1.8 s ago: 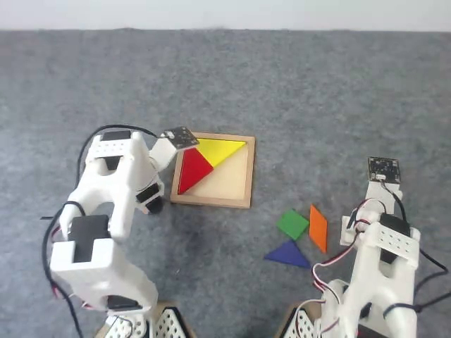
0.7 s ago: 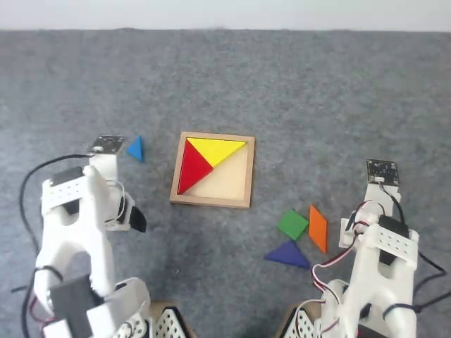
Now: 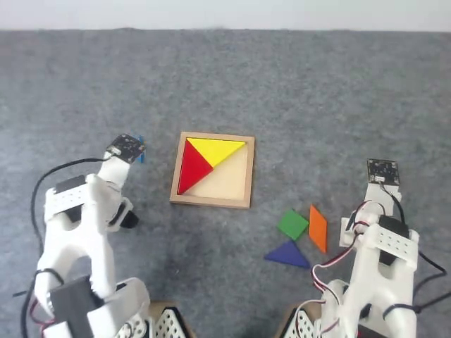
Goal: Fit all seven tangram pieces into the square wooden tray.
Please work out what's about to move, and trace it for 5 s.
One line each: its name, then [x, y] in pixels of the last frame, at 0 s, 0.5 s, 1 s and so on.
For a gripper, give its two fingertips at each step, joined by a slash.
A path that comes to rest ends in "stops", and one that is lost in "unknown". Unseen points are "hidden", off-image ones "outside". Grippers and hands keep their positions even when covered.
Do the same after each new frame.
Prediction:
left gripper: [111, 210]/[135, 226] [111, 217]/[143, 223] [111, 215]/[142, 222] [111, 215]/[138, 221] [111, 215]/[135, 221] [111, 216]/[134, 221] [108, 216]/[127, 217] [111, 222]/[133, 223] [111, 222]/[134, 223] [111, 220]/[135, 222] [114, 217]/[143, 214]

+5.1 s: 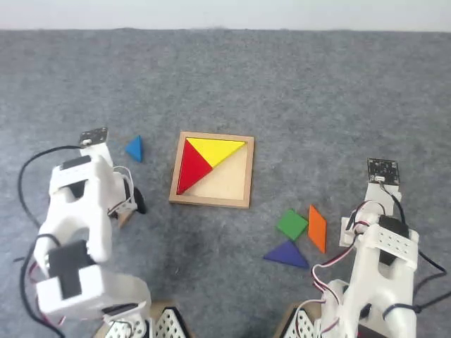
left gripper: [114, 216]/[144, 212] [113, 211]/[144, 208] [113, 211]/[140, 207] [113, 210]/[139, 208] [111, 212]/[138, 209] [111, 213]/[139, 213] [111, 212]/[138, 214] [111, 212]/[137, 214] [111, 214]/[137, 217] [111, 216]/[136, 219] [110, 220]/[132, 220]

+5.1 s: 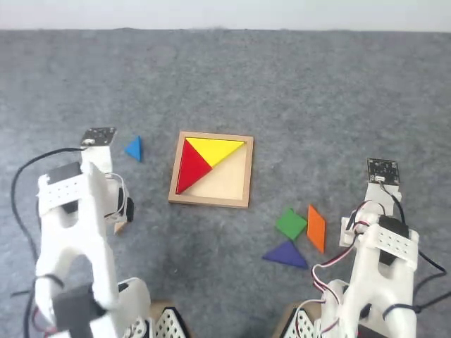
small tan triangle: [120, 224] [120, 224] [120, 224] [120, 224] [116, 224] hidden hidden hidden [216, 184] hidden hidden
left gripper: [109, 220]/[130, 220] [111, 222]/[134, 223] [111, 228]/[133, 229] [111, 227]/[132, 229] [111, 227]/[122, 227] [121, 213]/[132, 214] [198, 186]/[209, 188] [203, 183]/[219, 182] [194, 173]/[214, 169] [138, 168]/[157, 161] [99, 180]/[116, 171]
right gripper: [356, 240]/[365, 242] [356, 240]/[365, 242] [356, 240]/[365, 242] [356, 240]/[365, 242] [356, 240]/[365, 242] [356, 240]/[365, 242] [356, 240]/[365, 242] [356, 240]/[365, 242] [355, 239]/[364, 241] [300, 221]/[309, 220] [226, 197]/[234, 193]

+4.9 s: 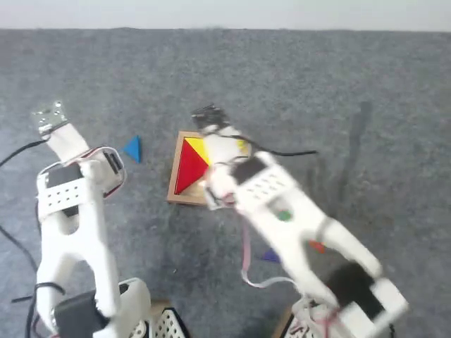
small tan triangle: hidden hidden hidden hidden hidden [215, 191] [216, 191] [217, 192] [216, 195] [215, 200] [205, 201]
large red triangle: [190, 168] [190, 168] [190, 168] [190, 168] [189, 171] [187, 176] stops
large yellow triangle: [214, 149] [214, 149] [214, 149] [213, 150] [213, 150] hidden [209, 157] stops
right gripper: [228, 199]/[237, 195] [216, 189]/[224, 186] [213, 187]/[221, 186] [214, 184]/[222, 181] [214, 185]/[220, 180] [216, 186]/[222, 179] [222, 183]/[228, 176] [222, 186]/[229, 180] [225, 187]/[231, 181] [232, 184]/[238, 178] [222, 200]/[228, 194]

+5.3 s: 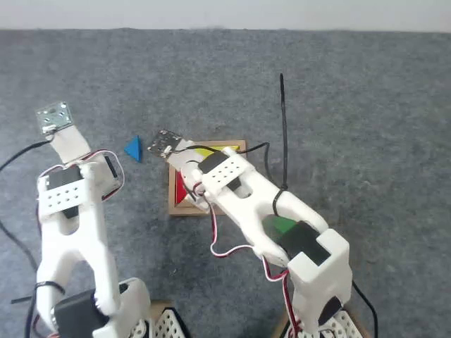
right gripper: [209, 199]/[214, 193] [228, 193]/[234, 186] [263, 211]/[269, 203] [296, 252]/[300, 239] [290, 264]/[291, 244] [290, 265]/[290, 242] [289, 265]/[289, 242] [289, 265]/[289, 242] [289, 264]/[289, 243] [289, 263]/[290, 243] [286, 260]/[291, 240]

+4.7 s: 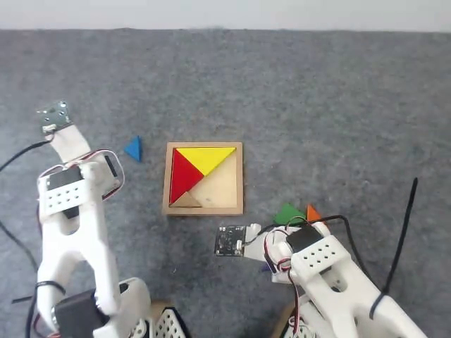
right gripper: [288, 263]/[290, 243] [286, 259]/[291, 239] [285, 261]/[287, 239] [279, 267]/[279, 244] [280, 267]/[281, 243] stops

